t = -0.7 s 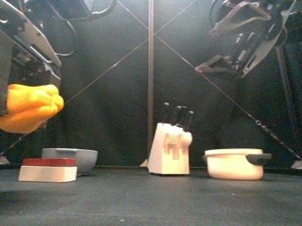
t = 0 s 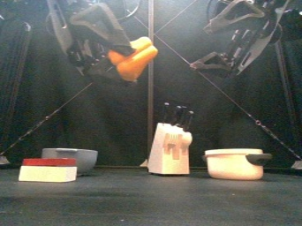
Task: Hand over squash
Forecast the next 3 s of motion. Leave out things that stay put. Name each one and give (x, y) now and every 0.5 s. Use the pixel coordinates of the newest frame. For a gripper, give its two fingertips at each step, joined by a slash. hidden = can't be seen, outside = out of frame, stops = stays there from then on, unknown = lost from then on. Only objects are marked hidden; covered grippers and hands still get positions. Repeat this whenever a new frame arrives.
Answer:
yellow bell pepper: (133, 59) (165, 59) (171, 66) (172, 67) (170, 70) (169, 72) (168, 74)
left gripper: (134, 51)/(136, 82) (174, 48)/(167, 80) (180, 56)/(171, 85) (181, 56)/(172, 85) (180, 57)/(171, 88) (178, 57)/(169, 91) (176, 55)/(167, 94)
right gripper: (205, 30)/(190, 66) (185, 41)/(176, 73) (177, 43)/(173, 75) (175, 47)/(174, 75) (175, 51)/(177, 71) (176, 53)/(178, 68) (176, 54)/(178, 68)

